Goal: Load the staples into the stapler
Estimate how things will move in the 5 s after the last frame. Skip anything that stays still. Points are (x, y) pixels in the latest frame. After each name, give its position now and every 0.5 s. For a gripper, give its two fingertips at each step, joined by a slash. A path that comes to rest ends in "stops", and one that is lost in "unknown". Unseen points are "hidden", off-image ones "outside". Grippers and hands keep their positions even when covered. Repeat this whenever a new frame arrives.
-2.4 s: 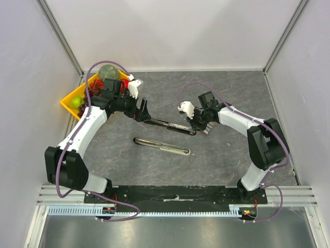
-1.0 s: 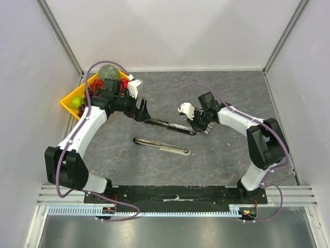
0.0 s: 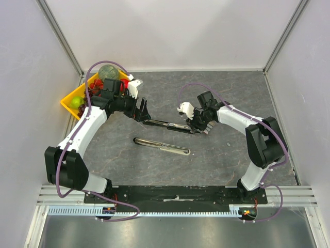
small staple strip: (228, 144) (228, 144) (228, 144) (228, 144) (228, 144) (228, 144) (228, 144) (225, 139) (218, 134) (205, 131) hidden
robot's left gripper: (139, 110)/(150, 117) (139, 110)/(150, 117) (139, 110)/(150, 117) (138, 110)/(149, 117) (138, 110)/(149, 117) (140, 111)/(150, 118) (140, 110)/(150, 118) (142, 111)/(152, 119) (172, 117)/(174, 134) (188, 121)/(186, 137) (194, 128)/(191, 138)
robot's right gripper: (193, 132)/(195, 126) (197, 128)/(199, 121) (193, 124)/(196, 118) (193, 126)/(195, 120) (208, 120)/(211, 115) (224, 144)/(228, 138) (226, 148)/(229, 144) (227, 146)/(228, 145) (213, 128)/(213, 128) (197, 135)/(197, 134) (194, 136)/(194, 135)

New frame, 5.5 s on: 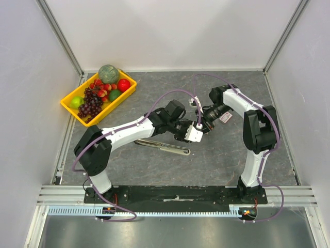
robot's left gripper: (196, 131)/(193, 140) (195, 134)/(193, 140) (196, 135)/(195, 137) (196, 136)/(196, 137) (195, 137)/(195, 138) (198, 123)/(198, 124) (196, 125)/(196, 126) (165, 118)/(169, 122) (148, 112)/(153, 116) (143, 111)/(148, 115) (143, 111)/(149, 116)
robot's right gripper: (195, 136)/(195, 135) (195, 135)/(195, 134) (196, 136)/(196, 135) (196, 136)/(196, 134) (205, 132)/(205, 128) (222, 137)/(223, 125) (215, 127)/(216, 115) (200, 133)/(199, 125) (192, 142)/(191, 137) (186, 151)/(185, 148) (180, 153)/(179, 150)

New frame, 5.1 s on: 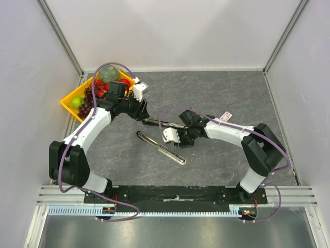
robot's left gripper: (143, 111)/(149, 116) (144, 112)/(149, 116) (144, 112)/(149, 117) (149, 111)/(153, 117) (164, 115)/(165, 124) (178, 123)/(176, 133) (185, 129)/(183, 138) (190, 127)/(189, 135) (191, 130)/(190, 135) stops
robot's right gripper: (180, 147)/(179, 144) (180, 144)/(180, 139) (178, 143)/(178, 140) (182, 139)/(182, 138) (183, 132)/(183, 132) (187, 134)/(186, 134) (189, 132)/(189, 132) stops

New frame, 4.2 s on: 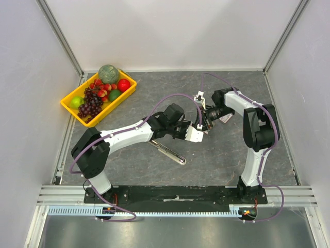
robot's left gripper: (191, 131)/(190, 135) (191, 132)/(190, 134) (191, 132)/(190, 135) (191, 132)/(190, 136) (191, 132)/(191, 133) (192, 134)/(192, 134) (191, 140)/(191, 141) (193, 135)/(193, 135) (197, 137)/(197, 137) (202, 136)/(202, 136) (201, 138)/(202, 138)
robot's right gripper: (191, 132)/(191, 132) (191, 133)/(191, 132) (192, 132)/(192, 132) (192, 132)/(192, 132) (192, 132)/(192, 132) (193, 130)/(193, 129) (201, 125)/(201, 123) (224, 127)/(225, 120) (216, 136)/(215, 126) (206, 135)/(205, 127) (204, 134)/(203, 128)

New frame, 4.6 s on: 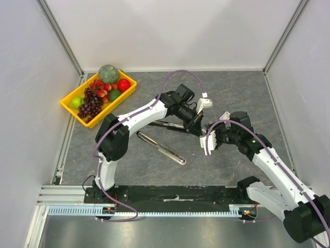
robot's left gripper: (202, 137)/(202, 137) (201, 138)/(201, 138) (200, 137)/(200, 137) (201, 137)/(201, 137) (200, 137)/(201, 138) (195, 129)/(196, 132) (151, 112)/(155, 115) (140, 117)/(144, 121) stops
robot's right gripper: (205, 133)/(204, 126) (204, 135)/(203, 129) (203, 138)/(202, 132) (202, 135)/(201, 132) (202, 135)/(202, 133) (202, 136)/(202, 135) (195, 132)/(195, 130) (189, 129)/(189, 127) stops

